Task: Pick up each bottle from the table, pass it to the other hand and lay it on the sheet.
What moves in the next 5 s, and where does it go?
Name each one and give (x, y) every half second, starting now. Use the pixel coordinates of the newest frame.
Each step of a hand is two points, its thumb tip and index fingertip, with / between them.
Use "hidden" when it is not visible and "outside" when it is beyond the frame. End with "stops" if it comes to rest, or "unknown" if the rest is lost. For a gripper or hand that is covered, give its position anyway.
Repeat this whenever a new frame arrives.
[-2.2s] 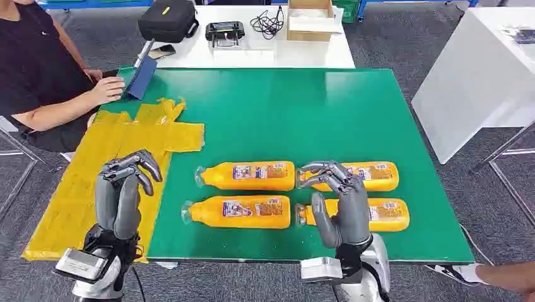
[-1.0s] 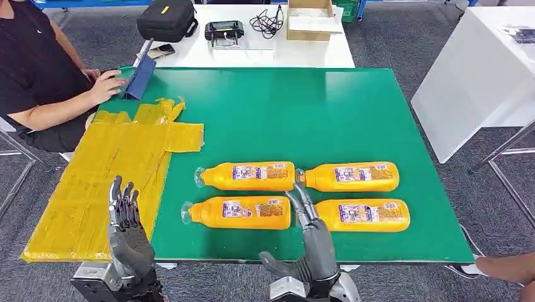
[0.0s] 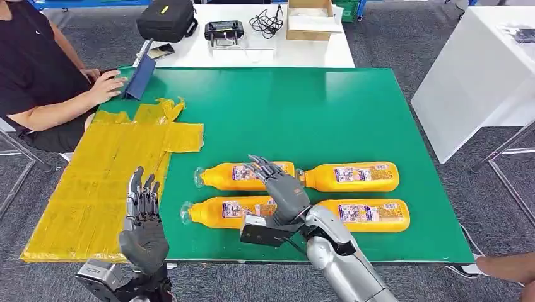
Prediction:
orange detergent bottle: (238, 212) (238, 212) (238, 212) (238, 212) (238, 212) (239, 213) (236, 211) (225, 204) (214, 196) (193, 205) (173, 223)
orange detergent bottle: (355, 215) (355, 215) (355, 215) (355, 215) (355, 215) (355, 215) (357, 216) (361, 216) (365, 217) stops
left robot hand: (134, 213)/(140, 168) (130, 218)/(142, 166) (125, 221)/(140, 168) (125, 223)/(139, 169) (122, 226)/(136, 172) (112, 231)/(126, 176) (116, 233)/(124, 179) (150, 235)/(145, 181) (184, 238)/(165, 183) (202, 241)/(173, 186) (200, 241)/(173, 189)
right robot hand: (251, 215)/(245, 165) (233, 234)/(222, 183) (238, 236)/(224, 188) (242, 237)/(229, 194) (247, 238)/(237, 198) (250, 234)/(242, 196) (247, 232)/(243, 195) (237, 233)/(239, 190) (228, 234)/(235, 185) (212, 246)/(217, 195) (197, 260)/(197, 212)
human hand (person's right) on the left: (116, 72)/(126, 79) (117, 72)/(127, 80) (116, 71)/(126, 78) (115, 71)/(125, 78) (115, 73)/(124, 79) (117, 74)/(127, 79) (117, 75)/(126, 80) (115, 74)/(125, 80) (114, 74)/(123, 80) (104, 82)/(111, 87) (96, 98)/(104, 101)
human hand (person's left) on the right: (89, 78)/(97, 82) (89, 78)/(97, 82) (89, 78)/(97, 82) (89, 78)/(97, 82) (89, 78)/(97, 82) (89, 79)/(98, 82) (90, 80)/(98, 84) (88, 81)/(97, 85) (87, 82)/(96, 86) (69, 92)/(68, 97) (64, 96)/(53, 102)

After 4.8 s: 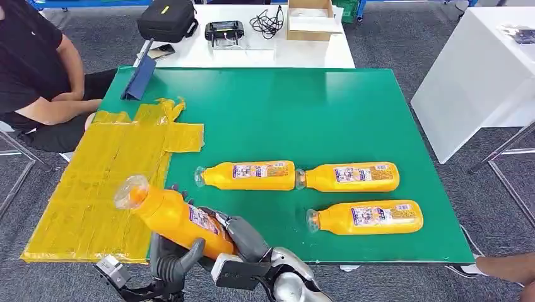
orange detergent bottle: (177, 219) (166, 229) (161, 218) (165, 206) (162, 195) (150, 186) (143, 179) (155, 179) (155, 179) (144, 177) (94, 172)
orange detergent bottle: (247, 176) (247, 176) (247, 176) (247, 176) (247, 176) (247, 175) (249, 174) (259, 169) (264, 173) (270, 166) (254, 148)
orange detergent bottle: (350, 177) (350, 177) (350, 177) (350, 177) (350, 177) (350, 177) (352, 177) (360, 179) (366, 182) (372, 186) (374, 184)
left robot hand: (202, 240)/(175, 185) (196, 242)/(170, 194) (195, 228)/(171, 198) (186, 220)/(181, 185) (175, 214)/(181, 170) (166, 206)/(169, 162) (166, 199)/(167, 156) (196, 200)/(195, 155) (191, 194)/(209, 149) (184, 186)/(207, 140) (177, 181)/(192, 139)
right robot hand: (201, 258)/(203, 209) (192, 264)/(187, 215) (200, 256)/(194, 205) (230, 208)/(226, 153) (252, 183)/(248, 130) (259, 192)/(252, 145) (267, 201)/(258, 157) (280, 205)/(272, 162) (287, 207)/(284, 169) (290, 200)/(294, 165) (272, 185)/(285, 150)
human hand (person's right) on the left: (96, 100)/(104, 103) (97, 96)/(104, 98) (97, 96)/(104, 98) (97, 96)/(104, 99) (97, 97)/(104, 99) (97, 97)/(104, 100) (97, 98)/(104, 100) (99, 102)/(104, 107) (110, 126)/(104, 140) (117, 158)/(104, 187) (75, 154)/(65, 180)
human hand (person's left) on the right: (64, 96)/(53, 102) (65, 96)/(54, 103) (66, 96)/(56, 102) (66, 96)/(55, 103) (65, 97)/(54, 103) (64, 97)/(52, 103) (63, 97)/(52, 103) (64, 99)/(54, 106) (61, 108)/(49, 114) stops

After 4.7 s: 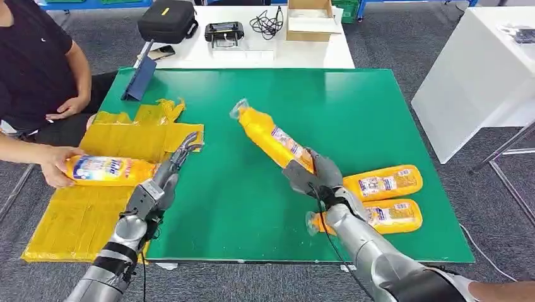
orange detergent bottle: (113, 171) (81, 172) (49, 173) (66, 112) (138, 48) (177, 39) stops
orange detergent bottle: (277, 143) (239, 151) (201, 159) (176, 172) (169, 178) (169, 179) (167, 185) (164, 192) (162, 196) (178, 191) (144, 205)
left robot hand: (176, 179)/(196, 133) (177, 182)/(188, 142) (179, 184)/(180, 151) (183, 199)/(175, 159) (185, 208)/(178, 160) (186, 211)/(182, 158) (186, 214)/(182, 158) (188, 216)/(180, 156) (190, 219)/(178, 167) (188, 213)/(176, 168) (156, 220)/(148, 180)
right robot hand: (289, 179)/(304, 149) (261, 188)/(272, 151) (232, 197)/(240, 152) (211, 213)/(217, 162) (203, 221)/(209, 171) (202, 223)/(208, 174) (201, 230)/(205, 181) (199, 238)/(201, 190) (194, 241)/(196, 192) (207, 231)/(210, 175) (258, 213)/(265, 157)
human hand (person's right) on the left: (86, 154)/(74, 182) (68, 154)/(59, 178) (51, 154)/(45, 174) (54, 81)/(60, 96) (122, 17)/(133, 27) (172, 16)/(184, 24) (116, 31)/(124, 31) (97, 87)/(105, 88) (96, 100)/(104, 102) stops
human hand (person's left) on the right: (59, 109)/(47, 117) (61, 108)/(49, 115) (63, 107)/(51, 113) (64, 107)/(52, 113) (73, 106)/(62, 111) (81, 104)/(70, 109) (80, 105)/(69, 109) (87, 93)/(90, 100) (90, 84)/(96, 91) (90, 77)/(97, 85) (87, 73)/(95, 82)

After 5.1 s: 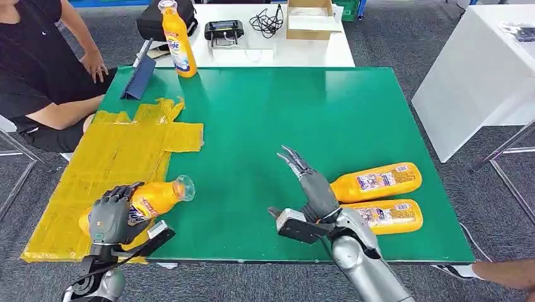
orange detergent bottle: (134, 209) (123, 209) (121, 211) (129, 212) (134, 211) (134, 209) (115, 200) (89, 188) (44, 170) (98, 57) (157, 55)
orange detergent bottle: (367, 218) (367, 218) (367, 218) (367, 218) (367, 218) (367, 218) (374, 218) (379, 218) stops
left robot hand: (149, 223)/(141, 184) (138, 225)/(131, 179) (136, 228)/(128, 180) (144, 232)/(137, 187) (139, 225)/(131, 181) (124, 209)/(115, 166) (118, 207)/(111, 159) (112, 204)/(108, 152) (109, 200)/(108, 152) (109, 200)/(109, 152) (116, 190)/(119, 142)
right robot hand: (269, 209)/(278, 154) (301, 223)/(303, 167) (346, 243)/(337, 192) (370, 250)/(355, 202) (375, 250)/(362, 203) (380, 253)/(369, 208) (385, 253)/(376, 208) (389, 251)/(381, 206) (391, 246)/(382, 199) (397, 240)/(388, 196) (401, 237)/(396, 199)
human hand (person's right) on the left: (97, 97)/(104, 99) (98, 96)/(106, 99) (99, 95)/(107, 97) (99, 94)/(107, 96) (96, 92)/(103, 96) (89, 90)/(97, 95) (110, 137)/(112, 151) (111, 171)/(108, 192) (47, 153)/(41, 173) (73, 24)/(89, 43) (148, 31)/(160, 46)
human hand (person's left) on the right: (87, 72)/(94, 82) (93, 78)/(100, 87) (95, 81)/(102, 90) (96, 81)/(103, 90) (97, 82)/(104, 90) (96, 82)/(104, 90) (95, 82)/(103, 91) (95, 81)/(102, 90) (95, 80)/(103, 88) outside (98, 81)/(105, 90)

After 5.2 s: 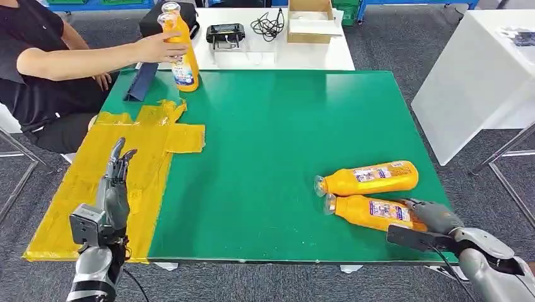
orange detergent bottle: (380, 214) (381, 215) (298, 171) (263, 156) (229, 163) (199, 189) (183, 206) (181, 206) (179, 203) (177, 200) (174, 200)
left robot hand: (120, 185)/(124, 138) (134, 171)/(138, 126) (134, 182)/(166, 138) (185, 204)/(195, 146) (215, 222)/(201, 162) (215, 226)/(189, 175) (209, 230)/(194, 171) (207, 229)/(198, 184) (201, 225)/(195, 180) (194, 220)/(192, 176) (189, 219)/(190, 175)
right robot hand: (403, 235)/(400, 200) (403, 236)/(400, 205) (297, 212)/(313, 170) (261, 200)/(283, 158) (233, 210)/(252, 167) (205, 242)/(221, 197) (197, 258)/(209, 212) (204, 254)/(215, 207) (238, 236)/(247, 187) (272, 218)/(279, 168) (306, 205)/(310, 154)
human hand (person's right) on the left: (178, 34)/(188, 47) (115, 20)/(125, 23) (96, 100)/(104, 102) (98, 97)/(105, 98) stops

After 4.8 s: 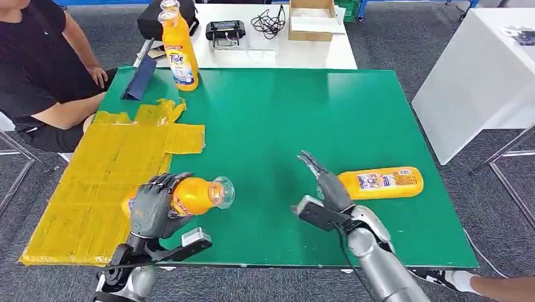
orange detergent bottle: (176, 199) (171, 202) (166, 206) (178, 193) (195, 172) (197, 170) (178, 164) (140, 159) (101, 153) (64, 151) (66, 110)
orange detergent bottle: (371, 184) (371, 184) (371, 184) (371, 184) (371, 184) (371, 184) (371, 184) (360, 177) (349, 171) (314, 155) (250, 175)
left robot hand: (191, 218)/(191, 174) (185, 222)/(189, 176) (180, 225)/(186, 178) (181, 224)/(188, 179) (186, 222)/(187, 177) (166, 206)/(155, 144) (145, 209)/(152, 141) (137, 206)/(153, 142) (129, 204)/(154, 144) (153, 204)/(169, 147) (185, 212)/(177, 153)
right robot hand: (292, 208)/(298, 156) (328, 201)/(330, 151) (364, 195)/(362, 146) (385, 190)/(380, 144) (397, 191)/(390, 146) (400, 198)/(396, 152) (385, 204)/(381, 162) (374, 202)/(374, 163) (364, 201)/(367, 165) (310, 193)/(332, 160) (245, 219)/(272, 182)
human hand (person's right) on the left: (99, 96)/(106, 98) (100, 96)/(108, 97) (101, 95)/(109, 97) (102, 94)/(109, 96) (111, 90)/(118, 94) (146, 145)/(164, 140) (139, 148)/(134, 173) (128, 141)/(126, 162) (117, 134)/(118, 150) (88, 132)/(89, 150) (64, 82)/(73, 97)

